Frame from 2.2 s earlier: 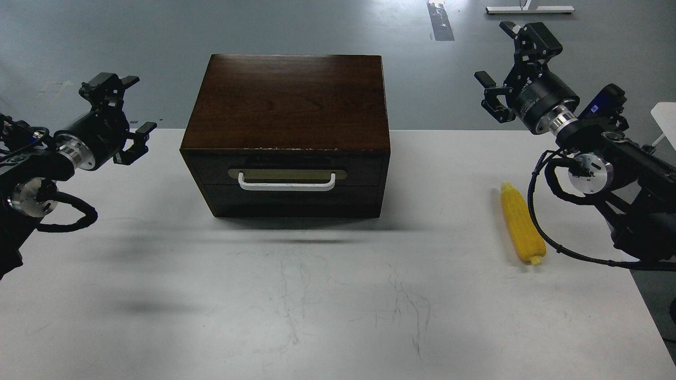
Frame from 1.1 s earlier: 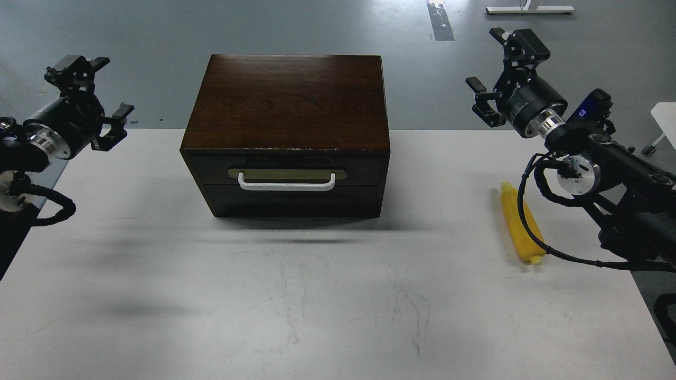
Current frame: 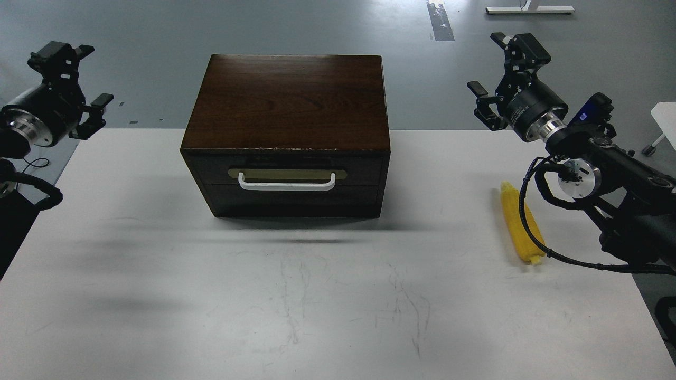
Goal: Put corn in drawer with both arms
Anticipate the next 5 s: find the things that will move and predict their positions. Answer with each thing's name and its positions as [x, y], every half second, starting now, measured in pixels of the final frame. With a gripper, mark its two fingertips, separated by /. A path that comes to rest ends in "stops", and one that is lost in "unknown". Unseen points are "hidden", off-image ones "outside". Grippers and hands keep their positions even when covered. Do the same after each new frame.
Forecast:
robot's left gripper: [78, 43]/[102, 88] [11, 7]/[30, 61] outside/[81, 20] [207, 43]/[191, 79] [269, 123]/[241, 122] [291, 166]/[263, 123] [265, 163]/[229, 127] [294, 212]/[270, 160] [296, 211]/[270, 167] [296, 212]/[271, 168] [306, 217]/[284, 173]
robot's right gripper: [494, 35]/[471, 80] [494, 47]/[472, 91] [499, 57]/[477, 99] [504, 72]/[482, 113] [511, 80]/[490, 120] [512, 89]/[491, 128] [510, 96]/[490, 134] [512, 105]/[493, 143] [514, 111]/[495, 148] stops

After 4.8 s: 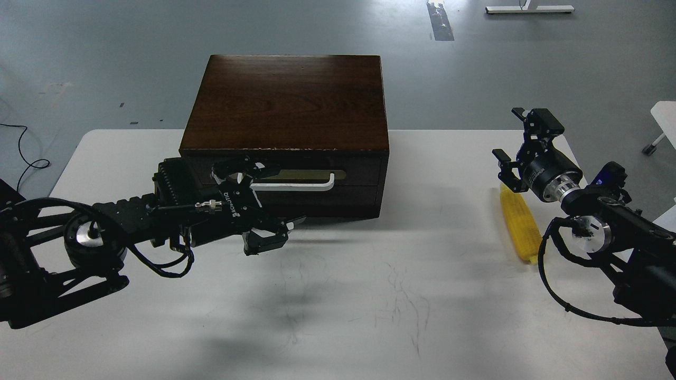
wooden drawer with white handle: [285, 167] [285, 167] [285, 167] [285, 167] [285, 167] [285, 167] [285, 167] [285, 170] [284, 174] [284, 179] [285, 184]
robot's left gripper: [303, 217]/[280, 173] [310, 215]/[287, 172] [306, 223]/[285, 181] [309, 217]/[289, 173] [314, 220]/[297, 175] [311, 225]/[295, 180] [308, 226]/[294, 181] [310, 242]/[300, 196] [308, 258]/[301, 210] [305, 269]/[300, 220] [307, 277]/[305, 227]
robot's right gripper: [515, 110]/[496, 148] [518, 110]/[498, 148] [520, 112]/[500, 149] [522, 115]/[502, 152] [522, 120]/[503, 157] stops

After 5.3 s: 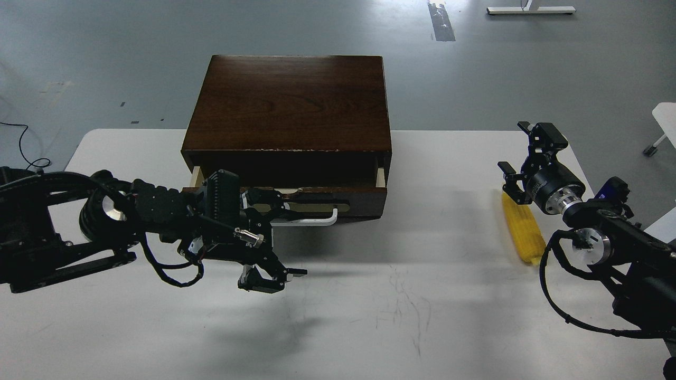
wooden drawer with white handle: [285, 187] [284, 193] [284, 199] [284, 204] stops
robot's left gripper: [308, 286]/[307, 234] [305, 295]/[306, 242] [301, 305]/[302, 250] [300, 321]/[302, 264] [301, 319]/[303, 262] [304, 317]/[305, 259] [306, 316]/[308, 257] [304, 313]/[305, 254] [301, 299]/[303, 232] outside [124, 25]/[139, 73]
robot's right gripper: [521, 124]/[502, 160] [523, 124]/[503, 161] [522, 124]/[503, 160] [525, 125]/[505, 162] [526, 125]/[506, 161] [526, 125]/[506, 162] [526, 126]/[506, 162] [525, 126]/[506, 163] [525, 127]/[506, 163] [523, 124]/[503, 160] [528, 102]/[512, 141]

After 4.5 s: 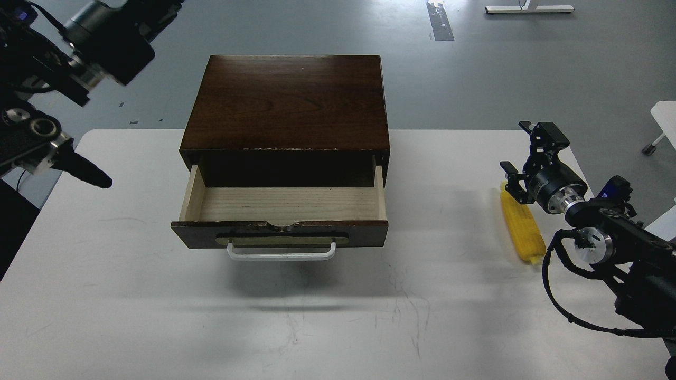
yellow corn cob: [522, 223] [522, 223] [522, 223] [522, 223] [519, 222] [483, 114] [355, 83] [267, 125] [263, 168] [269, 196] [272, 195]
robot's left gripper: outside [125, 32]/[141, 79] [118, 56]/[136, 101] [118, 61]/[135, 106] [123, 69]/[139, 113] [124, 70]/[140, 113] [115, 63]/[132, 107] [95, 61]/[113, 106] [88, 61]/[106, 106] stops
robot's right gripper: [523, 123]/[503, 160] [527, 100]/[513, 139] [529, 145]/[562, 152] [502, 204]/[534, 201] [508, 214]/[513, 214] [490, 113]/[494, 111] [333, 73]/[336, 66] [272, 144]/[277, 129] [263, 193]/[278, 145] [261, 182]/[278, 135] outside

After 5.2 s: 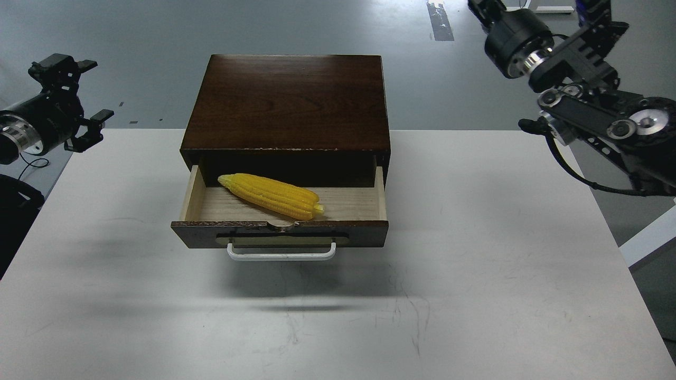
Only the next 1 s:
robot's right gripper: outside/[478, 7] [514, 83]/[506, 126] [504, 57]/[487, 103]

